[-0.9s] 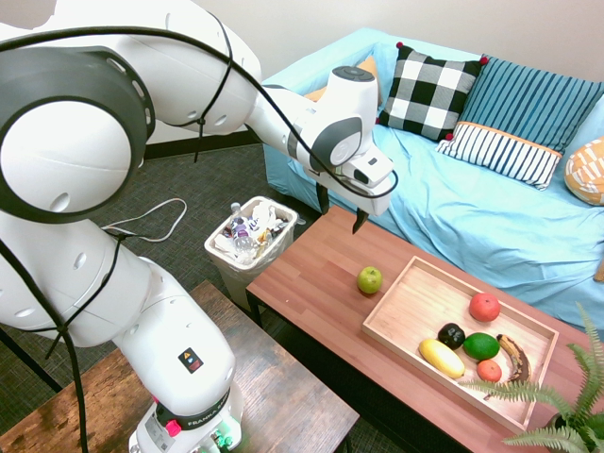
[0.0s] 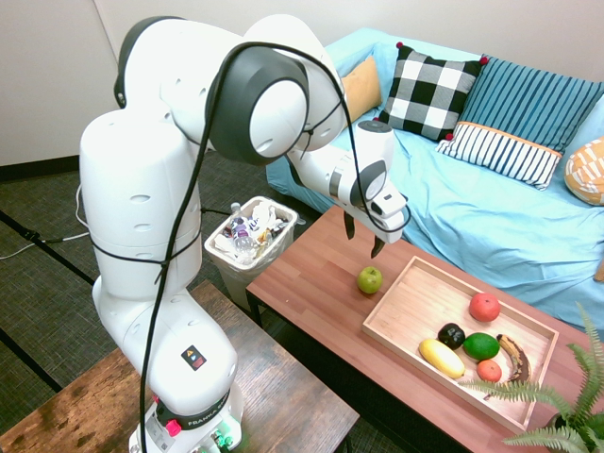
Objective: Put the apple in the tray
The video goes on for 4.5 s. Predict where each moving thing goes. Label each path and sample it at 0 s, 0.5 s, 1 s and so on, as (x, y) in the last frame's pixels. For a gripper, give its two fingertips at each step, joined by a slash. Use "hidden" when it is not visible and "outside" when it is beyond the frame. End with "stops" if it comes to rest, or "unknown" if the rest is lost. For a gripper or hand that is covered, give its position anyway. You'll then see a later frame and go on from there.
green apple: (369, 280) (369, 280) (369, 280) (369, 280) (368, 279) (370, 275) (407, 262) (418, 292) (417, 299) (413, 300)
gripper: (374, 253)/(353, 236) (374, 270)/(356, 252) (376, 279)/(359, 261) (378, 287)/(362, 270) (378, 289)/(362, 272) (379, 284)/(366, 269) (414, 272)/(401, 256) (427, 305)/(415, 287) (425, 310)/(413, 292) (420, 310)/(408, 292)

